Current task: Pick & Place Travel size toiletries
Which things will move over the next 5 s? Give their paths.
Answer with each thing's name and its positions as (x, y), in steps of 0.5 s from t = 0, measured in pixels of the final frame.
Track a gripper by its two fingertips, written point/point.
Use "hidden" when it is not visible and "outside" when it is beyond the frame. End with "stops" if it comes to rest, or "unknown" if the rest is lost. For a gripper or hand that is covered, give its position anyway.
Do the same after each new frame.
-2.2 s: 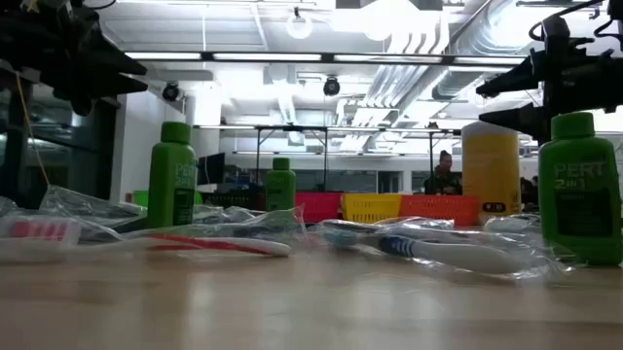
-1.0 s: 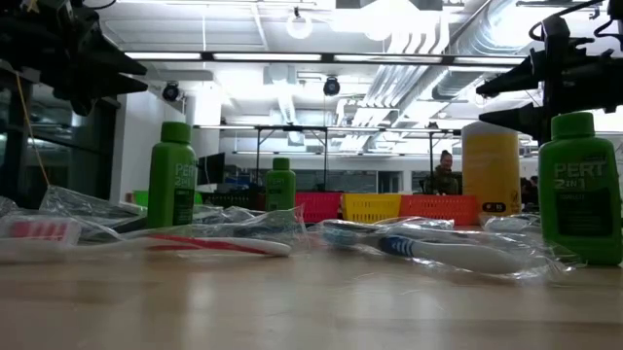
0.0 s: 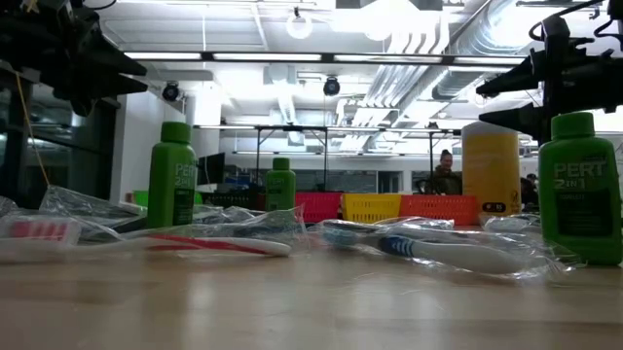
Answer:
robot's right gripper: (474, 96)/(478, 120) (474, 85)/(477, 110) (479, 54)/(474, 84) (458, 22)/(461, 52) (465, 2)/(464, 37) outside/(528, 35) outside outside outside outside outside

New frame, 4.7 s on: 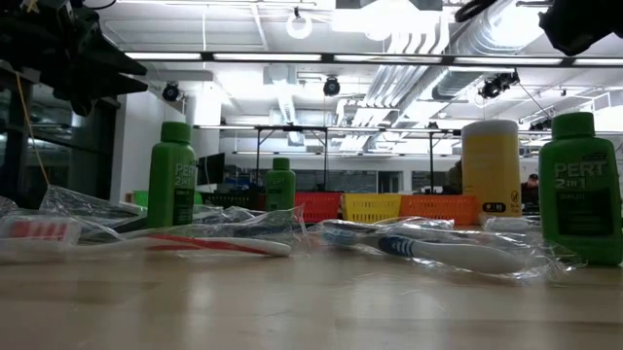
green shampoo bottle: hidden hidden hidden hidden (470, 103) (433, 120) (405, 145) (410, 173) (407, 184) (403, 192) (402, 193)
robot's right gripper: outside outside outside outside (539, 70)/(544, 72) (435, 104)/(441, 106) (410, 134)/(414, 134) (415, 163)/(416, 162) (411, 169)/(409, 168) (410, 181)/(408, 180) (408, 181)/(406, 181)

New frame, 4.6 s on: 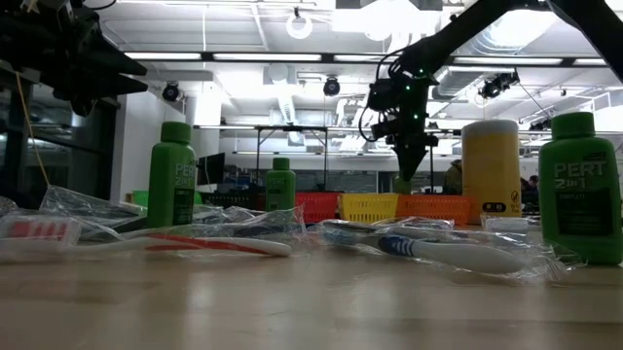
robot's right gripper: (409, 181)/(407, 180) (408, 181)/(406, 181) (408, 181)/(406, 181) (413, 182)/(410, 181) (407, 188)/(405, 188) (407, 189)/(404, 187) (407, 188)/(404, 185) (409, 160)/(409, 157) (427, 134)/(434, 136) (446, 111)/(452, 116) (471, 87)/(472, 92)

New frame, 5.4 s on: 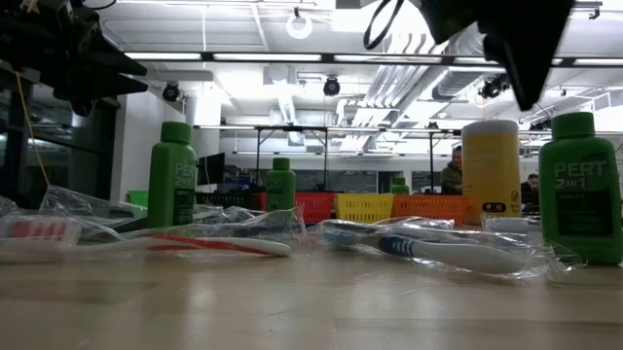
green shampoo bottle: (580, 191) (580, 191) (580, 191) (580, 191) (580, 190) (589, 179) (529, 127) (471, 122) (431, 148) (433, 170) (431, 181)
robot's right gripper: (536, 105)/(532, 109) (569, 95)/(556, 107) (565, 95)/(555, 112) (575, 152)/(567, 160) (576, 154)/(570, 160) (587, 150)/(582, 153) (517, 78)/(517, 86) (462, 115)/(463, 117) (435, 138)/(436, 138) (436, 164)/(434, 162) (437, 171)/(435, 169)

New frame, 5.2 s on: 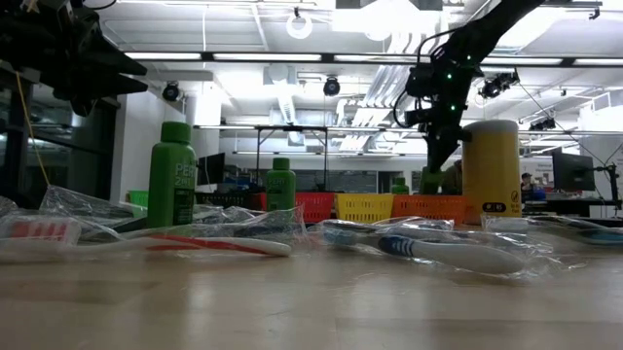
green shampoo bottle: (429, 183) (424, 196) (422, 197) stops
robot's right gripper: (435, 174)/(433, 172) (428, 189)/(426, 187) (426, 189)/(424, 187) (423, 188)/(420, 186) (421, 187)/(418, 184) (415, 185)/(411, 180) (416, 184)/(412, 178) (409, 164)/(406, 158) (404, 146)/(401, 141) (368, 120)/(362, 125) (319, 124)/(318, 127)

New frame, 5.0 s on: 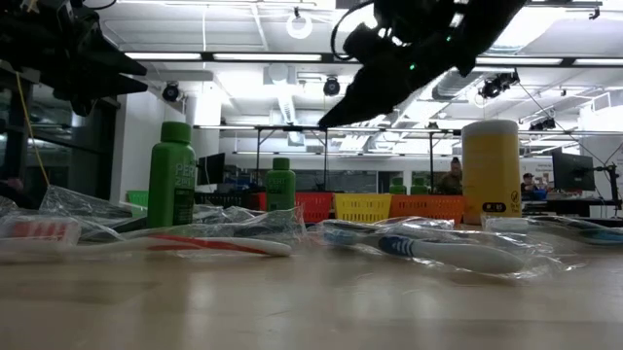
robot's left gripper: (147, 90)/(147, 75) (147, 90)/(147, 75) (148, 89)/(147, 74) (147, 89)/(147, 75) (148, 86)/(148, 72) (178, 95)/(182, 90) (173, 124)/(171, 118) (157, 141)/(153, 131) (217, 159)/(220, 155) (262, 188)/(259, 184) (281, 212)/(277, 211)
robot's right gripper: (319, 124)/(318, 127) (330, 157)/(329, 159) (347, 179)/(345, 180) (351, 184)/(349, 184) (354, 188)/(352, 188) (376, 160)/(373, 160) (408, 144)/(405, 146) (413, 138)/(409, 142) (406, 128)/(403, 132) stops

